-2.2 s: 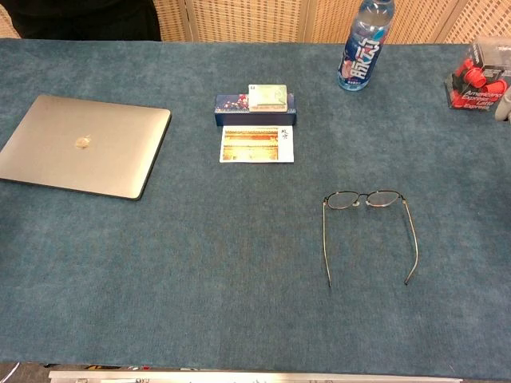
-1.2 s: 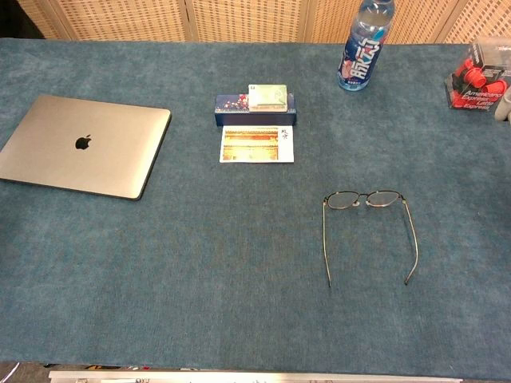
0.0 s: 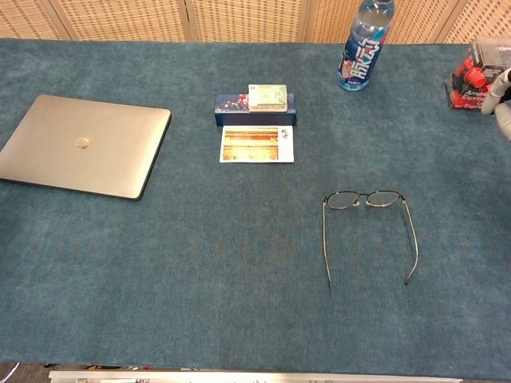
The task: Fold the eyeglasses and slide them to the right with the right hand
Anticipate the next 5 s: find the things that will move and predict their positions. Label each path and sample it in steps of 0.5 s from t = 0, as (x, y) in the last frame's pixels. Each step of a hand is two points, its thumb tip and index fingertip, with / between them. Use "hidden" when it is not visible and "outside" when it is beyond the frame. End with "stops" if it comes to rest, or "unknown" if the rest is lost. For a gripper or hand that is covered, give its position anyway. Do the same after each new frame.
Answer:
thin metal-framed eyeglasses: (369, 223) (369, 223) (369, 223) (369, 223) (369, 223) (369, 223) (369, 223) (369, 215) (370, 204) (367, 189) (366, 184)
right robot hand: (499, 107)/(485, 113) (464, 133)/(450, 103) (431, 159)/(413, 107) (411, 180)/(389, 127) (395, 193)/(372, 143) (388, 196)/(364, 148) (381, 197)/(359, 150) (378, 194)/(359, 147) (376, 190)/(359, 143) (383, 169)/(367, 120) (392, 148)/(378, 93)

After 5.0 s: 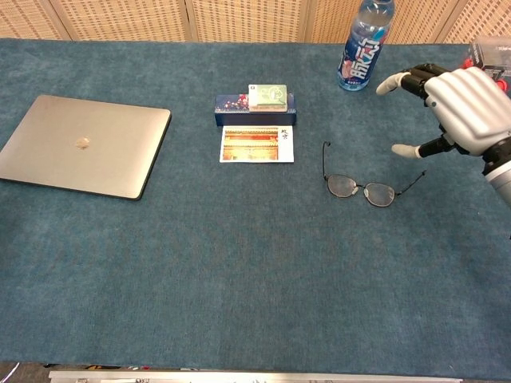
right robot hand: (392, 148)/(378, 93) (408, 129)/(394, 76) (443, 132)/(415, 103) (465, 136)/(429, 120) (470, 141)/(435, 128) (462, 143)/(431, 130) (446, 142)/(416, 129) (434, 143)/(405, 129) (419, 145)/(393, 129) (405, 148)/(385, 128) (398, 143)/(379, 122)

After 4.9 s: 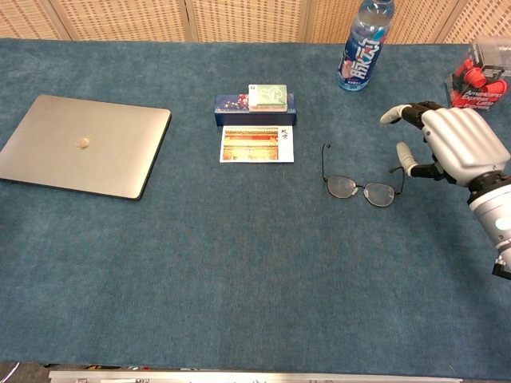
thin metal-framed eyeglasses: (362, 184) (361, 182) (360, 180) (359, 180) (359, 181) (359, 184) (359, 184) (360, 184) (364, 186) (373, 189) (383, 192)
right robot hand: (400, 143)/(381, 122) (391, 141)/(373, 120) (382, 140)/(364, 120) (376, 142)/(359, 122) (375, 143)/(359, 124) (377, 137)/(360, 117) (377, 134)/(358, 113) (367, 145)/(349, 125) (365, 152)/(348, 133) (368, 158)/(351, 140) (374, 165)/(358, 147)

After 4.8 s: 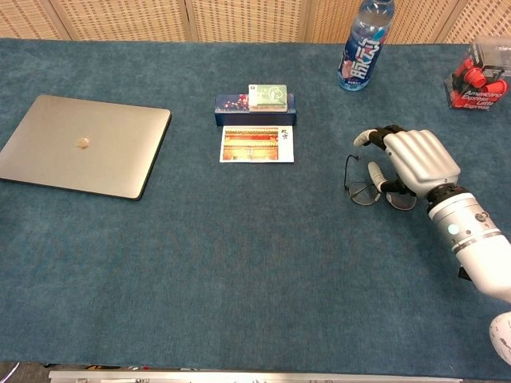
thin metal-framed eyeglasses: (378, 191) (390, 194) (395, 195) (398, 195) stops
right robot hand: (371, 163)/(355, 144) (379, 168)/(363, 151) (383, 171)/(366, 153) (384, 163)/(367, 144) (396, 121)/(377, 99) (390, 96)/(369, 71) (361, 117)/(338, 93) (358, 135)/(335, 112) (375, 140)/(352, 118) (396, 144)/(374, 121) (416, 151)/(395, 128)

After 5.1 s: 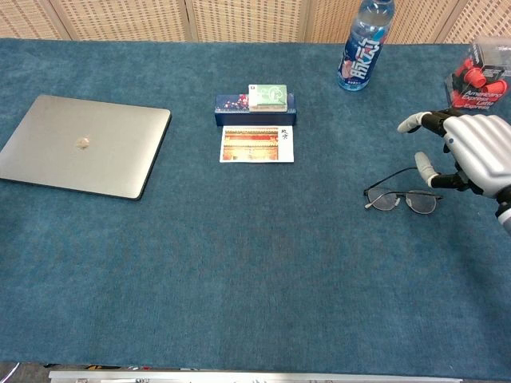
right robot hand: (419, 153)/(399, 130) (437, 157)/(418, 135) (450, 164)/(431, 142) (448, 172)/(431, 151) (444, 176)/(426, 156) (446, 180)/(429, 161) (450, 184)/(434, 165) (448, 180)/(432, 162) (454, 177)/(436, 157) (449, 165)/(431, 144) (421, 168)/(403, 150)

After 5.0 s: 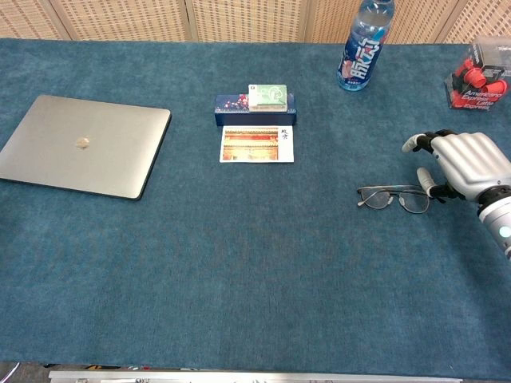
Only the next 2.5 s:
right robot hand: (421, 168)/(403, 150) (418, 173)/(401, 156) (421, 177)/(403, 161) (424, 179)/(406, 162) (441, 164)/(421, 144) (477, 132)/(454, 109)

